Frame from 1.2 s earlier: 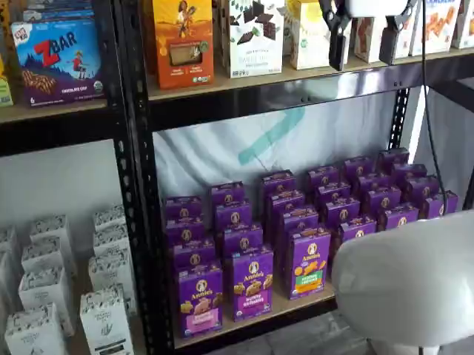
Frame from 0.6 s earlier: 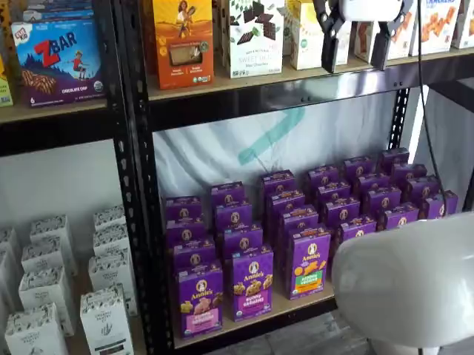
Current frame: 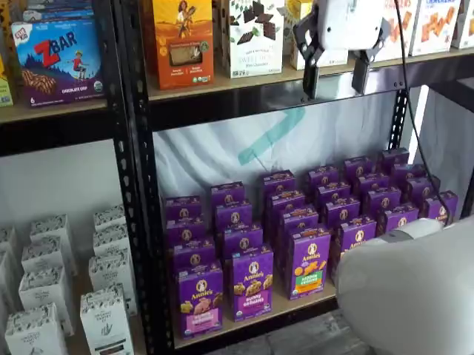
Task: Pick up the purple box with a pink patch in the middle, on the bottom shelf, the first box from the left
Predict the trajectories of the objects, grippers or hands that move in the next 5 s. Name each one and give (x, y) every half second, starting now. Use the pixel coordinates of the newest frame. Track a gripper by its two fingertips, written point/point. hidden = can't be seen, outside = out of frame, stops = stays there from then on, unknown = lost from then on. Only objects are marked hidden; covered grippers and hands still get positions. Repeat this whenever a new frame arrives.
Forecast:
white gripper with black fingers: (311, 98)/(361, 94) (297, 127)/(345, 122) (287, 159)/(333, 153) (278, 188)/(322, 180) (268, 209)/(309, 202) (257, 227)/(295, 219) (248, 243)/(284, 235) (236, 251)/(271, 245) (225, 259)/(261, 252) (216, 262)/(251, 255) (208, 264)/(241, 257)

